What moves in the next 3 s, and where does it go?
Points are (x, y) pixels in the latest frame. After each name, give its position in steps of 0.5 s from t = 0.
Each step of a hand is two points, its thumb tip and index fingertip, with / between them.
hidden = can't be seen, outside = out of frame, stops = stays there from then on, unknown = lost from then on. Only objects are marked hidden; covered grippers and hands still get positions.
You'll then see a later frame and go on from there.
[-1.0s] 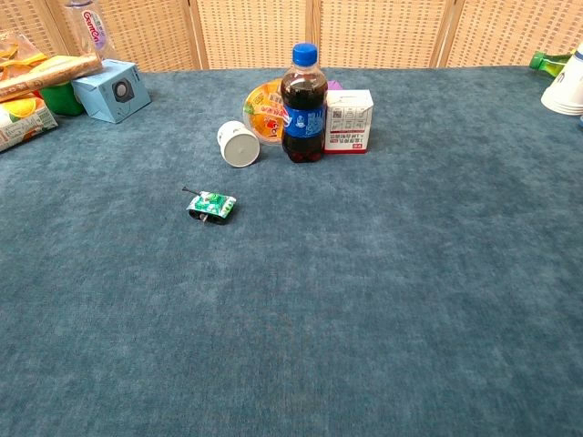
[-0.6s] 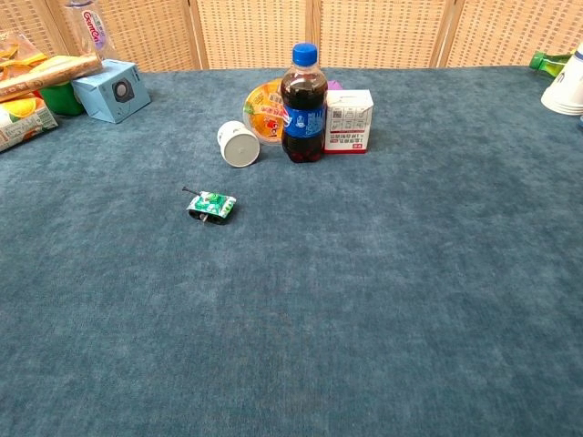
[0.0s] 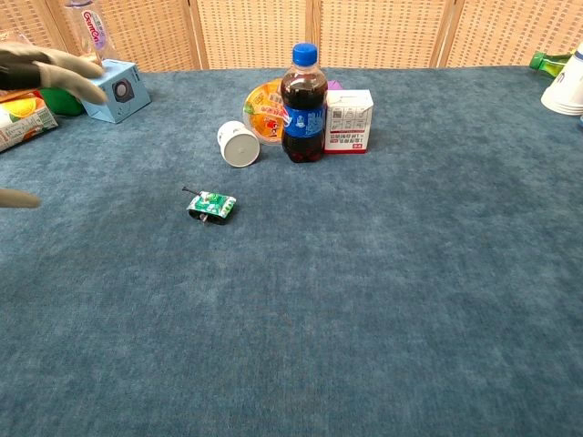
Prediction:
green toy tank: (210, 207) (210, 207) (210, 207) (210, 207) (204, 207) (198, 184) (194, 160)
five-fingered robot hand: (37, 202)/(104, 99) (111, 208)/(175, 132) (161, 229)/(218, 169) (185, 233)/(226, 187) (192, 236)/(216, 195) (191, 214)/(211, 174) (188, 190)/(208, 148)

